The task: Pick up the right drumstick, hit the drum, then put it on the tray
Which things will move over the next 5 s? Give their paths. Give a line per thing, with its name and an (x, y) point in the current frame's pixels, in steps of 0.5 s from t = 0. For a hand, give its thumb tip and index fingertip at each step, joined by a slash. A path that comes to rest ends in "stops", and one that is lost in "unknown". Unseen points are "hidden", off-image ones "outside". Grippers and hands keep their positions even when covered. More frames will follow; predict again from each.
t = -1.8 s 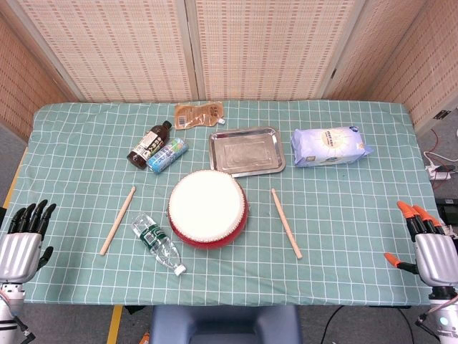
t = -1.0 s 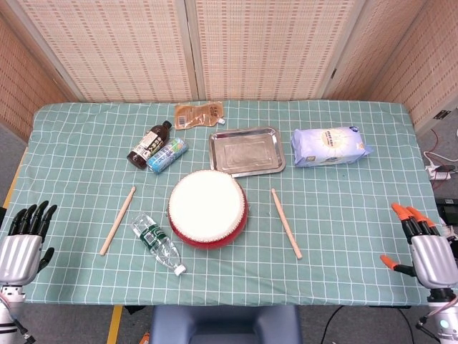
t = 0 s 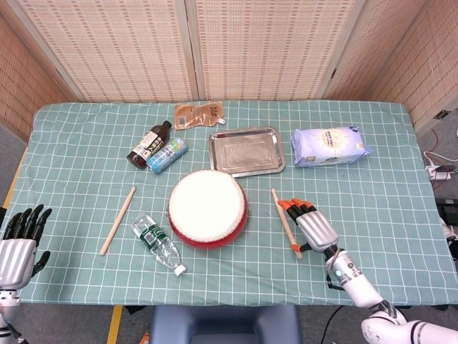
wooden drumstick: (286, 224) (286, 224) (294, 217) (299, 213) (300, 213) (299, 214) (295, 219) stops
right robot hand: (292, 247)/(279, 202) (286, 244)/(273, 202) (303, 231)/(297, 189) (308, 219)/(303, 186) (296, 208)/(293, 193) (289, 206)/(288, 200) (284, 218)/(281, 211) (282, 226)/(285, 207) (280, 225)/(282, 211) (278, 225)/(277, 213) (277, 225)/(276, 216)

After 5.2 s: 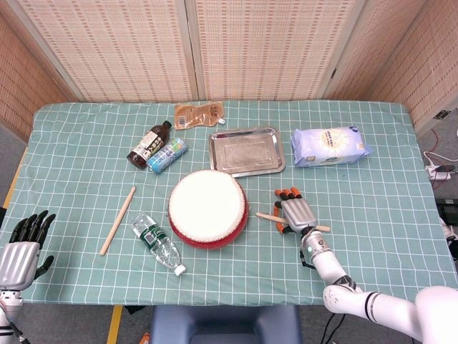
wooden drumstick: (293, 221) (291, 217) (284, 205) (285, 199) (285, 199) (283, 203) (280, 208) (278, 212) (281, 212) (278, 214) (274, 215)
left robot hand: (52, 257)/(54, 215) (51, 257)/(54, 215) (53, 257)/(56, 215) (53, 258)/(57, 216) (55, 259)/(59, 217) (56, 260)/(61, 217) stops
right robot hand: (278, 224)/(276, 216) (278, 222)/(276, 215) (282, 206)/(281, 199) (286, 197)/(283, 188) (284, 193)/(277, 183) (280, 200)/(271, 190) (276, 215)/(266, 205) (268, 229)/(269, 218) (262, 233)/(275, 225) (258, 239)/(278, 229) (253, 234)/(275, 230)

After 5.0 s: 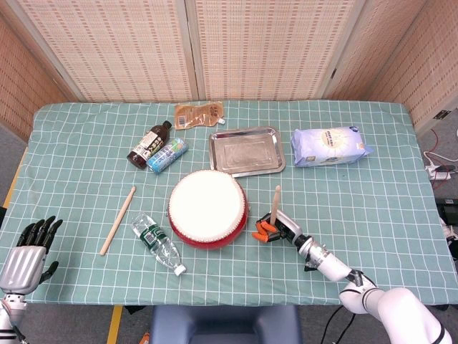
wooden drumstick: (274, 215) (273, 216) (270, 221) (277, 214) (277, 186) (260, 180) (257, 177) (252, 175) (248, 175) (251, 176) (245, 177)
right robot hand: (253, 234)/(275, 230) (258, 224)/(276, 229) (256, 226)/(276, 231) (273, 223)/(288, 222) (274, 193)/(285, 193) (260, 186)/(270, 186) (255, 183)/(266, 184) (251, 183)/(262, 183) (248, 182)/(258, 183) stops

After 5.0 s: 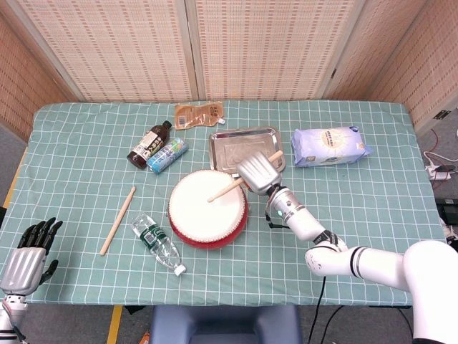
wooden drumstick: (245, 177) (244, 173) (245, 177) (241, 175) (243, 178) (244, 177) (251, 167) (254, 148) (250, 143) (252, 151) (247, 161)
right robot hand: (245, 183)/(256, 183) (244, 180)/(254, 181) (243, 182)/(254, 183) (239, 180)/(251, 182) (242, 183)/(253, 184) (243, 182)/(254, 183) (249, 173)/(260, 173) (251, 155)/(261, 155) (245, 149)/(254, 149) (245, 156)/(250, 150) (246, 163)/(243, 135)

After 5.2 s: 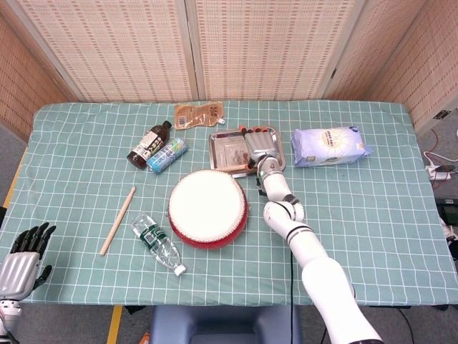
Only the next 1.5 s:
left robot hand: (49, 267)/(55, 226) (54, 258)/(59, 219) (59, 251)/(65, 212) (59, 247)/(64, 208)
right robot hand: (247, 166)/(240, 129) (258, 163)/(253, 126) (312, 197)/(311, 157) (346, 236)/(349, 190)

